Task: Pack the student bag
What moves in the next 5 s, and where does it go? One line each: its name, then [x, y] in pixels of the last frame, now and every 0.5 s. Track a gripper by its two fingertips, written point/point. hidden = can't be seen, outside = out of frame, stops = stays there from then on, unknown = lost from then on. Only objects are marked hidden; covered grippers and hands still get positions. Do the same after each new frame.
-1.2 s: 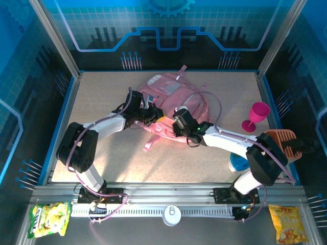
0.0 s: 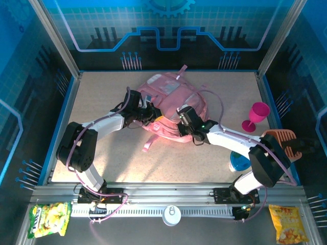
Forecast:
pink backpack: [171, 107] [170, 106] [170, 106] [170, 106] [169, 106] [167, 106] [166, 105] [166, 104] [166, 104] [163, 105] [159, 107]
robot's left gripper: [163, 115]/[163, 115] [161, 115]/[162, 115] [161, 115]/[161, 115] [160, 114]/[160, 114] [157, 113]/[161, 110] [160, 120]/[163, 115] [162, 117]/[162, 116] [162, 115]/[162, 115] [161, 115]/[162, 115] [153, 115]/[156, 111] [139, 120]/[142, 114]
robot's right gripper: [183, 124]/[183, 124] [178, 125]/[184, 123] [175, 128]/[182, 125] [175, 126]/[178, 125] [176, 127]/[177, 127] [171, 128]/[171, 128] [181, 127]/[181, 127] [178, 126]/[184, 122] [176, 125]/[179, 123] [175, 119]/[176, 119] [149, 123]/[149, 123]

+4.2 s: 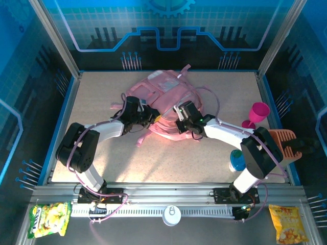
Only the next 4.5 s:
pink backpack: [166, 104] [161, 106] [157, 107] [154, 109] stops
robot's left gripper: [160, 115]/[161, 115] [144, 116]/[147, 110] [138, 119]/[140, 116] [139, 118]/[139, 118] [136, 116]/[136, 115] [134, 115]/[137, 114] [100, 121]/[116, 112] [94, 125]/[112, 119] [103, 118]/[120, 116] [102, 116]/[120, 114]
robot's right gripper: [180, 122]/[180, 122] [162, 121]/[162, 121] [148, 124]/[148, 124] [164, 124]/[164, 124] [179, 116]/[181, 114] [179, 108]/[186, 105] [204, 107]/[223, 105] [217, 122]/[236, 121] [212, 116]/[230, 114] [210, 117]/[227, 114]

